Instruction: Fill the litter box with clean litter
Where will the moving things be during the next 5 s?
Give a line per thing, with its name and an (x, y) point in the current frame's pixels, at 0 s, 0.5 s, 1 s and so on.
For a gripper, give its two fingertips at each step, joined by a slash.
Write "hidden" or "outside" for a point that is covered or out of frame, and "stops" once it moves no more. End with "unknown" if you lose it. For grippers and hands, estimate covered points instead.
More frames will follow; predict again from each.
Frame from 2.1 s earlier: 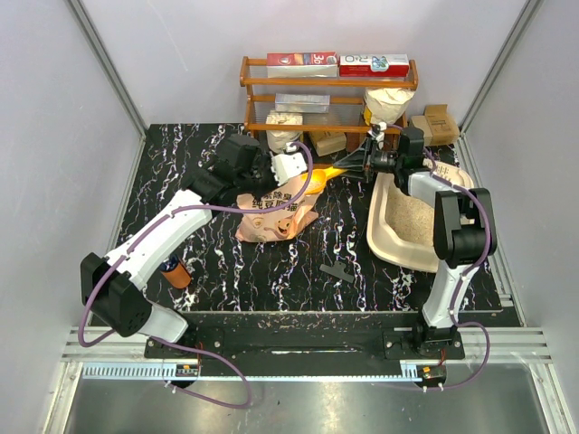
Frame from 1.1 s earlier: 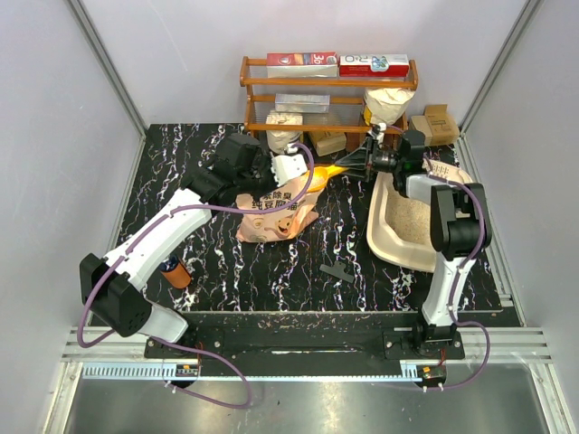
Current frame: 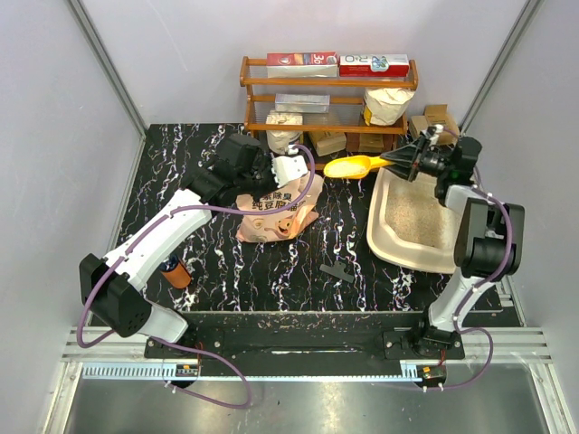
yellow plastic scoop: (356, 166) (402, 164) (432, 174) (436, 177) (440, 179) (390, 176) (356, 206) (353, 225) (354, 235) stops
robot's right gripper: (381, 157)/(380, 162) (431, 161)/(429, 166) (460, 175)/(458, 180) (467, 190)/(469, 195) (438, 180)/(445, 180) (400, 165)/(406, 160) (347, 217)/(348, 210) (353, 234)/(352, 224) (365, 275)/(365, 248) (321, 204)/(338, 187) (310, 187)/(322, 182)

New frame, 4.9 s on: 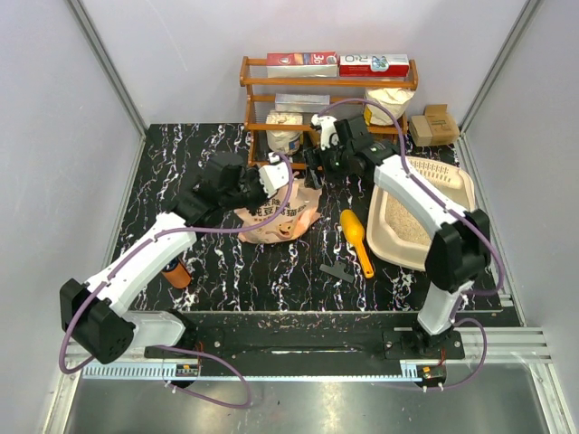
robot's left gripper: (276, 192)/(276, 192) (269, 182)/(269, 182) (264, 192)/(264, 192) (266, 190)/(266, 190) (267, 190)/(267, 190) (267, 191)/(267, 191) (260, 128)/(268, 142) (273, 143)/(275, 147) (306, 179)/(307, 182) (305, 192)/(305, 193) (305, 192)/(305, 192)
robot's right gripper: (307, 185)/(325, 176) (312, 174)/(312, 174) (316, 187)/(325, 184) (321, 207)/(327, 194) (302, 211)/(305, 195) (300, 204)/(301, 202) (301, 201)/(301, 201) (300, 200)/(300, 200) (301, 200)/(301, 200) (302, 198)/(302, 198) (306, 199)/(308, 194)

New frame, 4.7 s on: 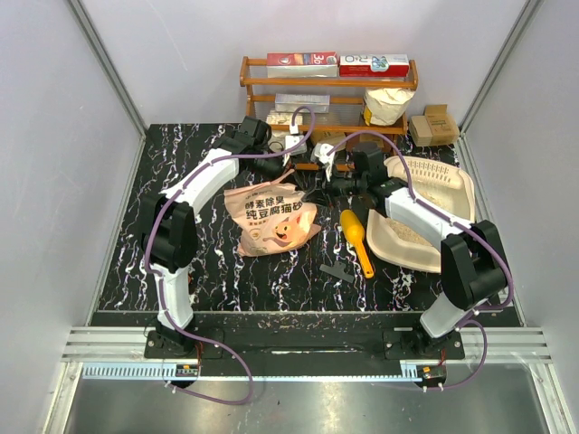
robot's left gripper: (305, 193)/(305, 193) (305, 191)/(305, 191) (305, 190)/(305, 190) (301, 187)/(301, 187) (298, 179)/(298, 179) (283, 165)/(283, 165) (228, 169)/(235, 174) (220, 212)/(232, 223) (243, 200)/(250, 204) (250, 201)/(250, 201) (252, 200)/(252, 200)
robot's right gripper: (303, 198)/(303, 197) (308, 198)/(310, 192) (308, 200)/(314, 189) (303, 197)/(306, 188) (298, 197)/(299, 189) (296, 198)/(296, 194) (296, 198)/(296, 198) (296, 197)/(296, 197) (296, 197)/(296, 197) (303, 200)/(303, 200) (303, 197)/(303, 197)

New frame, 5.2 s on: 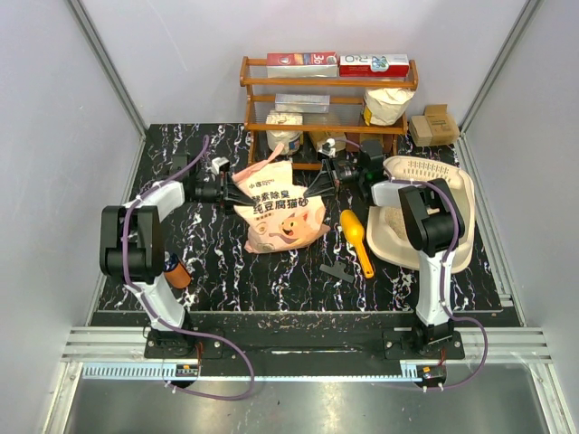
robot's left gripper: (256, 207)/(256, 204) (252, 197)/(255, 194) (253, 195)/(255, 194) (255, 193)/(255, 193) (251, 199)/(251, 199) (235, 195)/(241, 193) (260, 187)/(266, 206) (286, 193)/(287, 210) (288, 202)/(288, 203) stops
robot's right gripper: (305, 196)/(305, 196) (305, 193)/(305, 193) (303, 190)/(303, 193) (302, 193)/(302, 193) (302, 191)/(302, 191) (304, 193)/(304, 193) (304, 195)/(304, 195) (305, 198)/(305, 198) (309, 194)/(309, 197) (318, 188)/(321, 179) (305, 205)/(305, 190)

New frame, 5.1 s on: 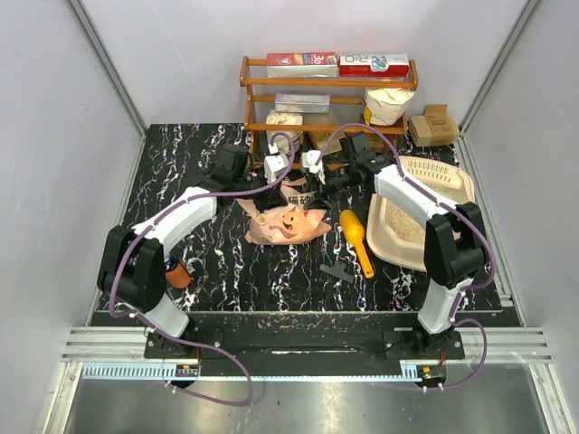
pink cat litter bag: (285, 216) (286, 218) (274, 214) (268, 213) stops
black bag clip: (337, 271) (337, 271) (337, 271) (337, 271) (337, 271) (337, 271) (337, 271) (337, 271) (337, 271) (337, 269) (334, 252)
robot's left gripper: (287, 202)/(287, 202) (264, 196)/(266, 199) (247, 198)/(247, 198) (254, 194)/(258, 203) (277, 183)/(281, 193) (279, 185)/(281, 194) (283, 192)/(283, 192) stops
robot's right gripper: (304, 207)/(303, 194) (308, 203)/(308, 201) (296, 191)/(296, 190) (284, 191)/(284, 191) (286, 195)/(286, 195) (286, 195)/(286, 195) (303, 190)/(307, 181) (335, 243)/(339, 234) (341, 257)/(345, 251) (341, 265)/(343, 262) (342, 268)/(342, 267)

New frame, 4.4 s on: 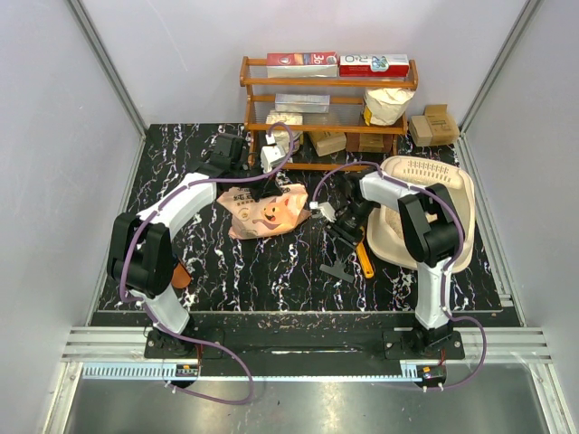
black bag clip: (337, 271) (334, 255) (331, 238) (325, 218) (315, 203) (307, 190) (305, 190) (293, 189) (293, 189) (293, 189) (288, 187)
robot's left gripper: (283, 193)/(283, 193) (282, 193)/(282, 193) (283, 193)/(283, 193) (283, 193)/(283, 193) (289, 186)/(291, 192) (295, 188)/(297, 192) (300, 191)/(300, 191) (301, 193)/(302, 194) (301, 193)/(302, 194) (302, 193)/(302, 194) (296, 186)/(299, 192)
robot's right gripper: (341, 265)/(343, 262) (341, 268)/(342, 267) (340, 250)/(340, 250) (325, 203)/(325, 203) (314, 192)/(314, 192) (314, 191)/(314, 191) (314, 191)/(314, 191) (322, 186)/(324, 173) (314, 199)/(314, 188) (312, 197)/(312, 192) (314, 188)/(314, 188)

